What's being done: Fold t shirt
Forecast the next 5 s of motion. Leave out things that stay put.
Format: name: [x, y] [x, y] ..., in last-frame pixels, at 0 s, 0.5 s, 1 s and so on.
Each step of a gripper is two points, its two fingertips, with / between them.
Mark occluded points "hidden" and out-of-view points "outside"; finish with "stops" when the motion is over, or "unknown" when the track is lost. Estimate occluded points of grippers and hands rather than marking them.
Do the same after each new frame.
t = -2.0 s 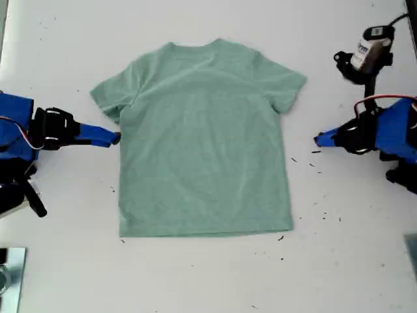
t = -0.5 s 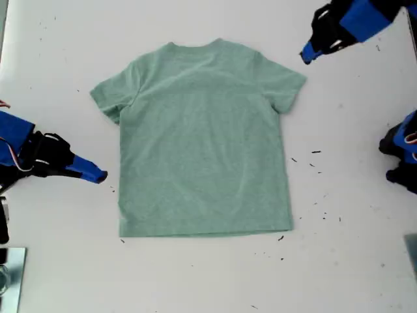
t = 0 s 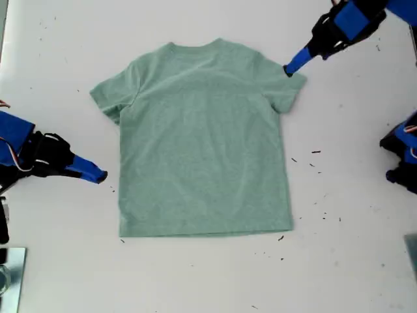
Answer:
green t-shirt: [201, 138] [201, 138] [201, 138] [229, 137] [219, 140] [207, 155] [203, 162] stops
robot's left gripper: [101, 180]/[101, 180] [102, 180]/[102, 180] [103, 177]/[103, 177] [103, 177]/[103, 177] [103, 177]/[103, 177] [103, 178]/[103, 178] [103, 178]/[103, 178] [102, 178]/[102, 178] [100, 167]/[100, 167] [118, 88]/[128, 86] [119, 67]/[138, 65]
robot's right gripper: [322, 55]/[295, 66] [313, 71]/[292, 79] [298, 82]/[294, 84] [324, 72]/[323, 73] [258, 69]/[257, 70] [240, 105]/[234, 109] [267, 108]/[249, 119] [326, 136]/[324, 136] [330, 145]/[328, 145] [325, 144]/[324, 144] [324, 143]/[322, 143]

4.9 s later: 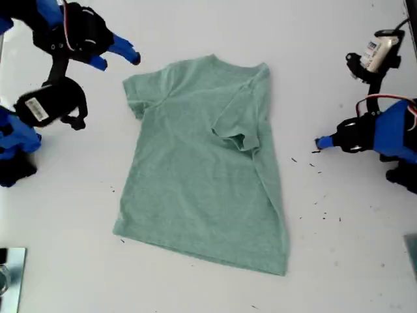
green t-shirt: [202, 165] [198, 162] [195, 158] [191, 155] [186, 151] [182, 147] [182, 147] [183, 147] [186, 149] [188, 150] [202, 157]
robot's left gripper: [117, 68]/[136, 65] [127, 85]/[144, 84] [138, 87]/[139, 87] [135, 50]/[135, 50] [206, 95]/[207, 95] [170, 66]/[183, 66] [107, 145]/[107, 145] stops
robot's right gripper: [325, 143]/[323, 143] [325, 143]/[323, 144] [325, 144]/[323, 144] [325, 144]/[323, 144] [325, 144]/[323, 144] [325, 144]/[323, 144] [325, 144]/[323, 144] [325, 154]/[319, 156] [282, 190]/[258, 199] [265, 202]/[248, 208] [294, 210]/[292, 211]

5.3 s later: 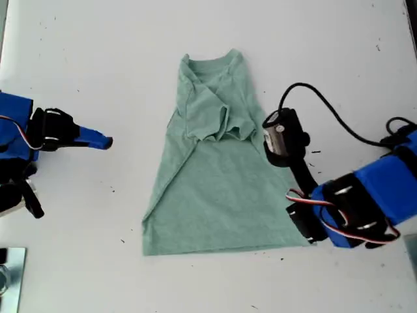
green t-shirt: [221, 166] [209, 163] [208, 162] [208, 162] [208, 162] [208, 162] [206, 163] [200, 167] [202, 170] [208, 166] [208, 166]
robot's left gripper: [107, 146]/[107, 146] [107, 146]/[107, 146] [107, 148]/[107, 148] [107, 149]/[107, 149] [94, 169]/[94, 169] [113, 204]/[135, 207] [130, 219]/[152, 222] [128, 219]/[128, 219] [172, 233]/[172, 233] [212, 221]/[224, 225] [151, 201]/[166, 205]
robot's right gripper: [303, 213]/[302, 214] [233, 213]/[230, 215] [245, 223]/[228, 237] [327, 159]/[324, 161] [330, 154]/[328, 155] [327, 154]/[326, 154] stops

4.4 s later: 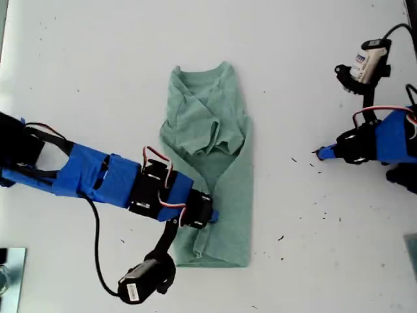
green t-shirt: [208, 166] [208, 166] [208, 166] [208, 166] [208, 166] [208, 166] [208, 175] [206, 169] [205, 157] [203, 146] [204, 144]
robot's left gripper: [212, 222]/[215, 223] [169, 207]/[188, 213] [96, 185]/[97, 185] [110, 197]/[122, 196] [168, 241]/[190, 249] [174, 243]/[187, 248] [184, 255]/[184, 256] [182, 286]/[182, 286] [186, 229]/[187, 229] [187, 136]/[204, 139] [115, 111]/[129, 102]
robot's right gripper: [326, 153]/[324, 154] [325, 153]/[324, 153] [325, 153]/[324, 153] [321, 167]/[308, 172] [262, 221]/[238, 235] [251, 234]/[231, 245] [246, 243]/[244, 245] [251, 266]/[249, 268] [227, 183]/[225, 185] [226, 102]/[212, 107] [293, 87]/[279, 88]

